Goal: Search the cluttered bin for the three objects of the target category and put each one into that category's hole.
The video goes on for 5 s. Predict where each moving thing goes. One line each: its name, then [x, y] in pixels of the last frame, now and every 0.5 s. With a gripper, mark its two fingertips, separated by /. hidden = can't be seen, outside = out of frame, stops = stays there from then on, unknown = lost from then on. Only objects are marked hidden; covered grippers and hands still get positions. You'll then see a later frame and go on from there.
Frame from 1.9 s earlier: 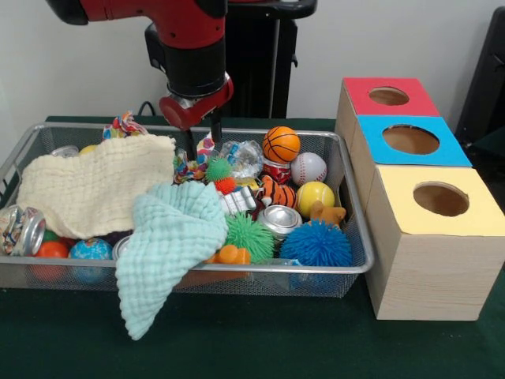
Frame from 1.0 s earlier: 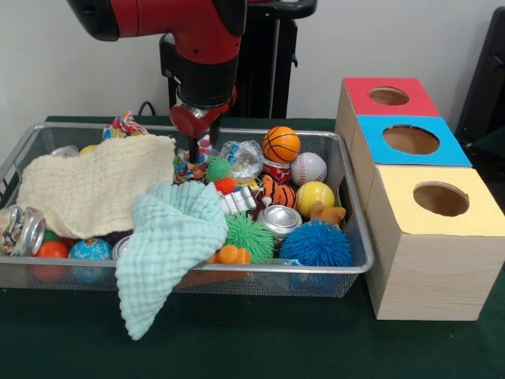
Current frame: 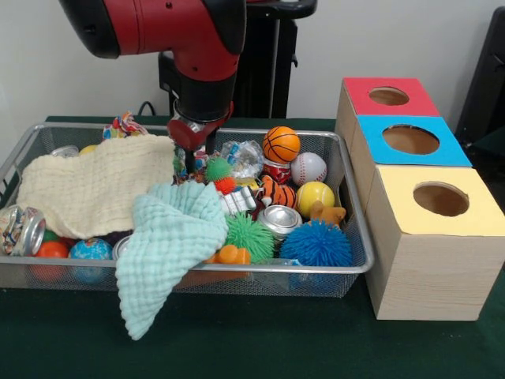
small crumpled polka-dot paper: [192, 167] [191, 171] [189, 168] [183, 148] [192, 122] [250, 128] [352, 157] [456, 151] [467, 144] [443, 148] [429, 160]
gripper: [209, 156]/[195, 171] [205, 166]/[201, 170] [199, 166]/[199, 166] [188, 142]/[188, 142] [192, 110]/[192, 110] [254, 116]/[254, 116] [364, 155]/[364, 155] [472, 143]/[472, 143] [471, 134]/[471, 134] [446, 138]/[446, 138] [433, 154]/[433, 154]

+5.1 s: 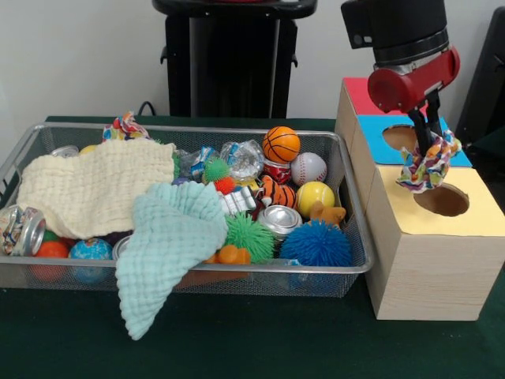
small crumpled polka-dot paper: [428, 162] [429, 178] [431, 184] [439, 190] [444, 199] stops
gripper: [433, 155]/[433, 155] [433, 171]/[433, 171] [432, 178]/[432, 178] [442, 187]/[442, 187] [445, 203]/[445, 203] [440, 214]/[440, 214] [440, 210]/[440, 210] [447, 200]/[430, 211] [447, 200]/[430, 212] [434, 200]/[434, 200] [438, 193]/[430, 199]

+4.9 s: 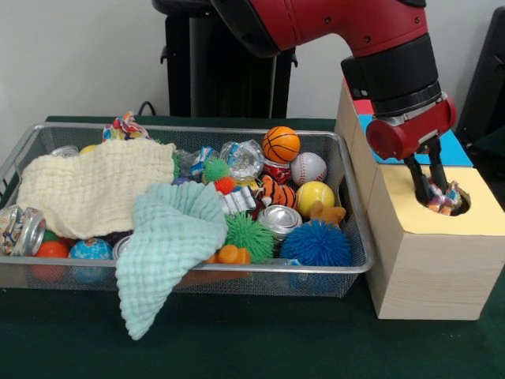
gripper: [434, 195]/[433, 196] [449, 186]/[429, 200] [448, 182]/[428, 197] [448, 162]/[428, 176] [445, 143]/[425, 157] [385, 125]/[365, 139] [272, 121]/[247, 132] [169, 112]/[142, 121] [105, 108]/[75, 115] [98, 116]/[68, 123] [101, 121]/[72, 128]

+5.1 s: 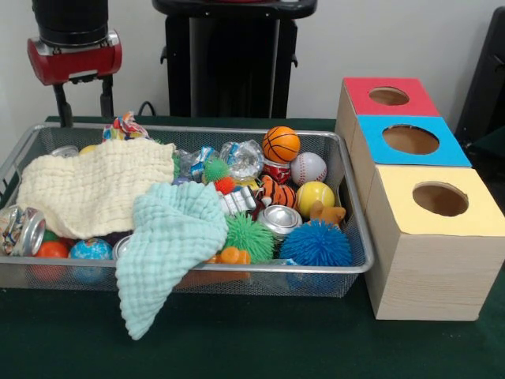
large wrinkled polka-dot paper: [127, 144] [127, 144] [127, 144] [127, 144] [127, 144] [125, 144] [123, 146] [125, 150] [125, 150] [128, 143] [154, 121]
gripper: [100, 121]/[71, 129] [107, 129]/[80, 137] [123, 129]/[99, 138] [142, 120]/[120, 130] [144, 118]/[122, 129] [140, 119]/[119, 129] [138, 124]/[117, 134] [129, 136]/[127, 137] [126, 138]/[126, 138] [124, 126]/[124, 126] [151, 85]/[151, 85]

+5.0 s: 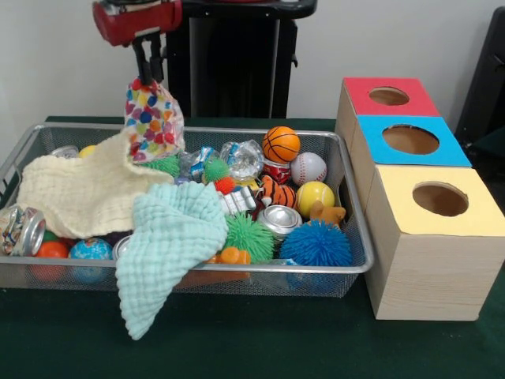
large wrinkled polka-dot paper: [154, 121] [189, 107] [248, 98] [342, 93] [450, 109] [497, 138] [458, 160] [420, 172] [419, 173] [433, 169] [443, 186]
gripper: [149, 87]/[149, 87] [179, 69]/[179, 69] [232, 56]/[232, 56] [318, 46]/[318, 46] [450, 60]/[450, 60] [501, 87]/[501, 87] [454, 111]/[454, 111] [418, 121]/[418, 121] [414, 133]/[414, 133] [426, 132]/[426, 132] [441, 147]/[441, 147]

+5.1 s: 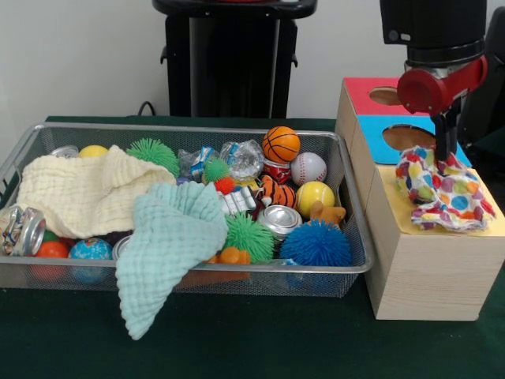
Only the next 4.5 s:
large wrinkled polka-dot paper: [444, 190] [449, 202] [441, 215] [432, 216] [429, 215] [430, 216] [431, 207] [432, 194] [435, 191] [439, 196]
gripper: [446, 157]/[446, 157] [452, 175]/[452, 175] [438, 187]/[438, 187] [418, 202]/[418, 202] [418, 210]/[418, 210] [419, 210]/[419, 210] [426, 196]/[426, 196] [433, 179]/[433, 179] [436, 180]/[436, 180] [440, 184]/[440, 184]

